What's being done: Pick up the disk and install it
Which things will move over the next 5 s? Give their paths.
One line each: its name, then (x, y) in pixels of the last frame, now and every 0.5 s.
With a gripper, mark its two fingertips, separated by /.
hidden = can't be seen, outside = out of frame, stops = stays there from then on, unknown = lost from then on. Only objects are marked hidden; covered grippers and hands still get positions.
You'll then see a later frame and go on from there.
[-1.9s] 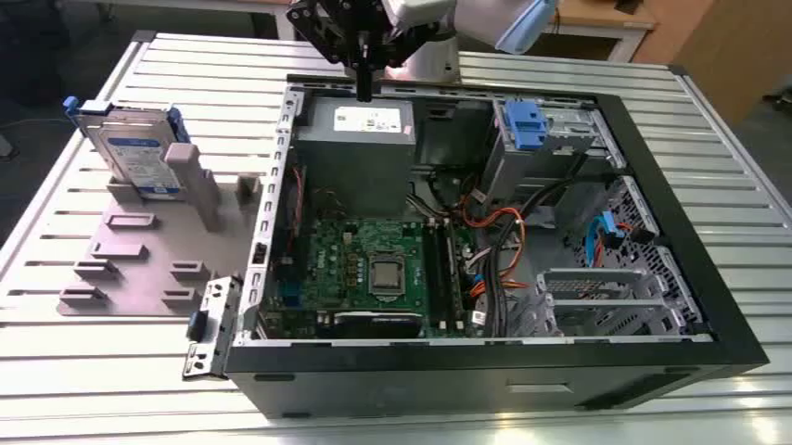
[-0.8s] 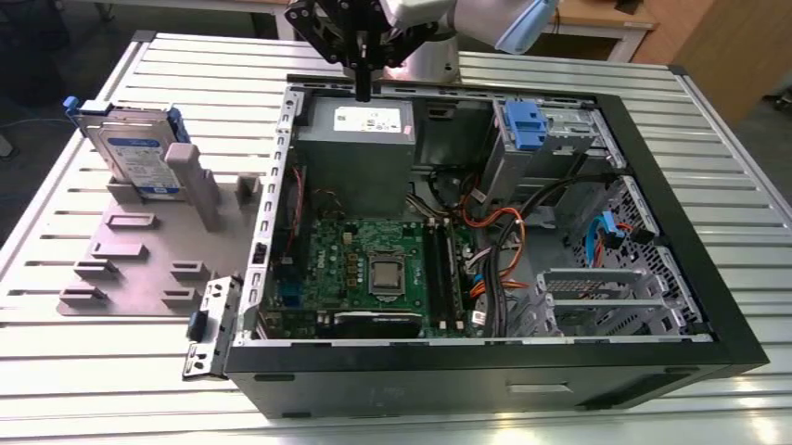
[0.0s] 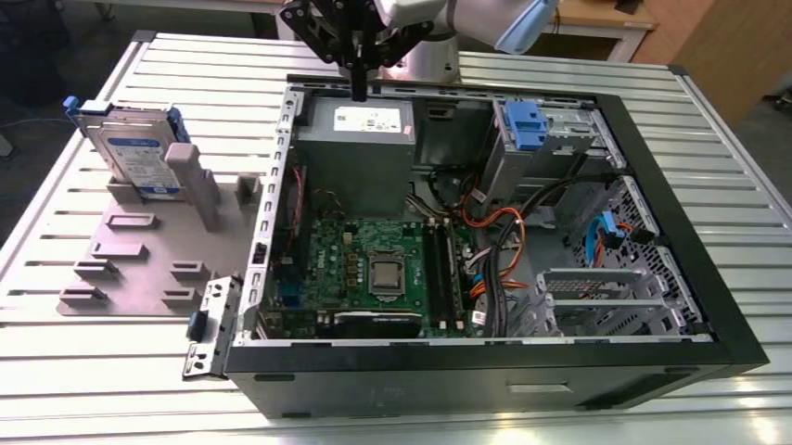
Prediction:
gripper: (362, 102)/(361, 102) (361, 102)/(361, 102) (359, 102)/(358, 102) (357, 102)/(356, 102) (356, 102)/(356, 102) (355, 102)/(354, 102) (350, 101)/(349, 101) (345, 101)/(344, 101) (338, 101)/(338, 101) (333, 101)/(333, 101) (329, 101)/(329, 101)

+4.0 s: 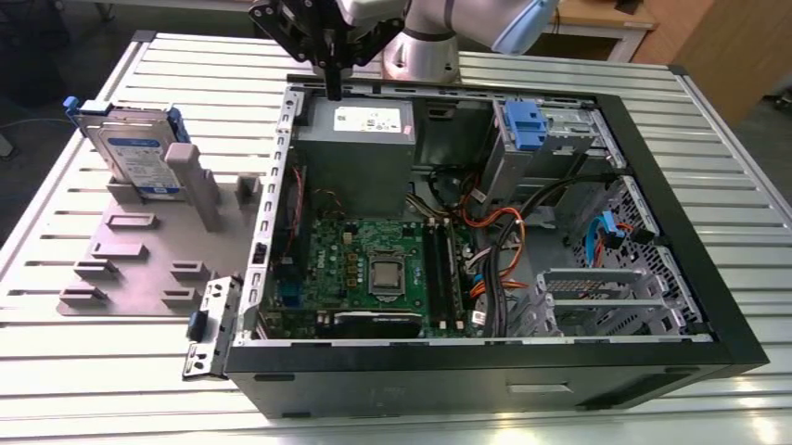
gripper: (338, 101)/(338, 101) (333, 101)/(333, 101) (329, 101)/(329, 101) (329, 101)/(328, 101) (329, 101)/(328, 101) (325, 101)/(325, 101) (320, 101)/(320, 101) (314, 100)/(314, 100) stops

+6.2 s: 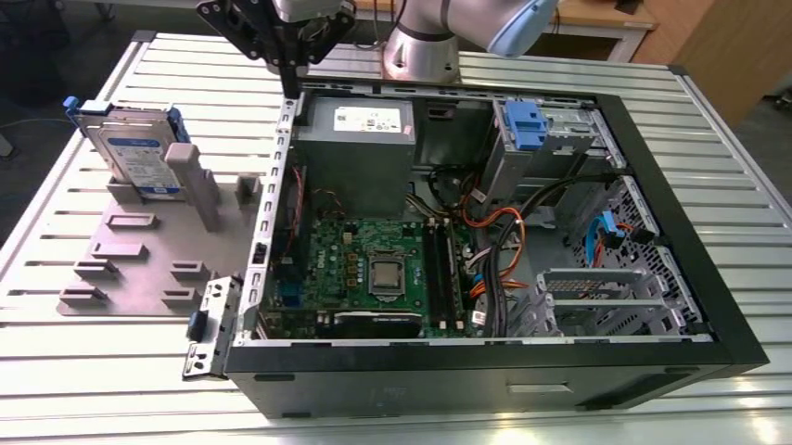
gripper: (297, 100)/(297, 100) (295, 100)/(295, 100) (295, 100)/(295, 100) (294, 100)/(294, 100) (290, 100)/(289, 100) (282, 100)/(281, 100) (274, 99)/(273, 99) (263, 99)/(263, 99) (255, 99)/(254, 99) (247, 99)/(246, 99) (239, 99)/(239, 98)

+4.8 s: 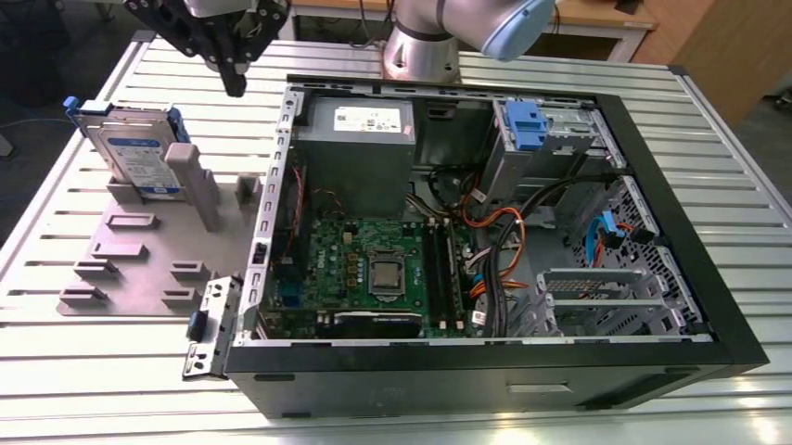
gripper: (242, 99)/(241, 99) (234, 98)/(234, 98) (225, 98)/(224, 98) (214, 98)/(213, 98) (203, 98)/(203, 98) (192, 97)/(191, 97) (180, 97)/(179, 97) (169, 97)/(168, 97) (157, 96)/(157, 96) (148, 96)/(147, 96) (138, 96)/(138, 96)

